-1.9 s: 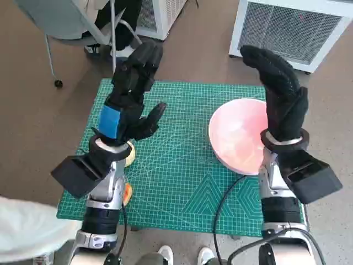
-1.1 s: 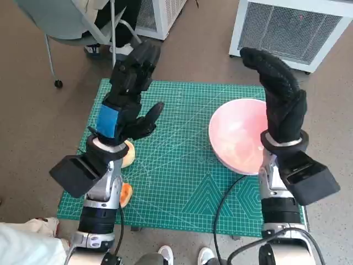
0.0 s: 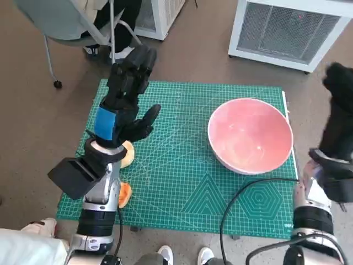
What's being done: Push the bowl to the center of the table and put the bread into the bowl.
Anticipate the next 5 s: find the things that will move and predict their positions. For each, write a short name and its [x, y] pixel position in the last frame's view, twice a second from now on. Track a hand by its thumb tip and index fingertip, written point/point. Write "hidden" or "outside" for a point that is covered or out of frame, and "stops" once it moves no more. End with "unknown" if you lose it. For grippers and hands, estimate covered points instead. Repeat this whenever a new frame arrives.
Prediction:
pink bowl: [250, 137] [250, 137] [243, 136] [236, 136] [223, 135] [205, 134] [200, 134] stops
left robot hand: [159, 106]/[154, 50] [157, 106]/[151, 52] [153, 107]/[147, 53] [149, 108]/[143, 54] [143, 109]/[136, 56] [139, 111]/[127, 60] [129, 123]/[116, 69] [105, 149]/[103, 97] [101, 178]/[113, 129] [106, 198]/[127, 153] [107, 211]/[133, 170]
right robot hand: [352, 105]/[333, 66] [352, 112]/[335, 92] [332, 110]/[311, 96] [311, 108]/[288, 100] [291, 103]/[267, 98] [272, 94]/[248, 89] [268, 88]/[245, 85] [291, 70]/[261, 57] [292, 70]/[244, 45] [292, 75]/[234, 43] [293, 77]/[234, 46]

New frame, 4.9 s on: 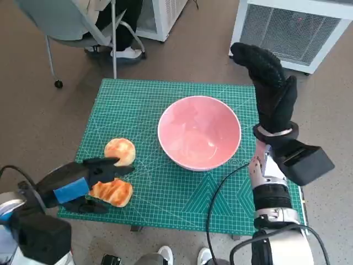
long striped bread roll: [110, 189] [110, 189] [109, 190] [107, 192] [110, 180] [130, 138] [171, 97] [193, 102] [203, 124] [196, 139] [194, 142]
left robot hand: [108, 210]/[133, 168] [105, 214]/[132, 176] [107, 211]/[131, 179] [108, 209]/[131, 183] [112, 197]/[132, 172] [132, 156]/[150, 125] [172, 115]/[195, 83] [193, 118]/[217, 92] [195, 130]/[223, 104] [184, 130]/[214, 93] [153, 130]/[178, 83]
right robot hand: [293, 77]/[234, 46] [293, 79]/[233, 49] [292, 80]/[234, 50] [292, 81]/[234, 50] [290, 82]/[233, 51] [295, 82]/[237, 51] [298, 83]/[239, 51] [305, 87]/[247, 55] [308, 91]/[250, 58] stops

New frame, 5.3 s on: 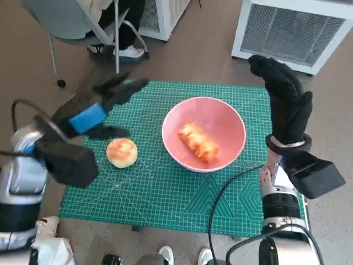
long striped bread roll: [199, 142] [210, 134] [209, 135] stops
round bread bun: [121, 152] [121, 152] [121, 152] [121, 152] [121, 150] [125, 131] [145, 104] [175, 99] [186, 121] [189, 139] [192, 152]
left robot hand: [129, 134]/[148, 82] [119, 149]/[134, 102] [119, 155]/[135, 117] [118, 161]/[137, 133] [120, 159]/[139, 135] [128, 144]/[143, 120] [149, 122]/[165, 93] [176, 118]/[197, 87] [185, 127]/[206, 92] [188, 116]/[202, 66] [189, 106]/[195, 43]
right robot hand: [309, 93]/[251, 58] [309, 89]/[249, 56] [310, 88]/[249, 56] [311, 86]/[248, 55] [309, 87]/[247, 56] [308, 88]/[247, 57] [307, 87]/[246, 57] [306, 88]/[245, 56] [312, 87]/[249, 55] [316, 88]/[253, 53] [321, 86]/[256, 50]

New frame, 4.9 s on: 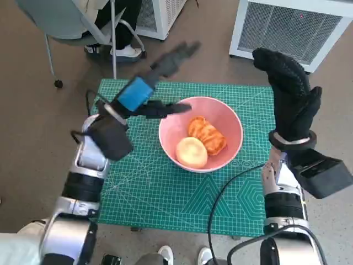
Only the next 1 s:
left robot hand: [190, 107]/[199, 45] [184, 99]/[182, 38] [181, 96]/[176, 37]
right robot hand: [319, 88]/[255, 52] [328, 78]/[259, 40] [336, 72]/[261, 32]

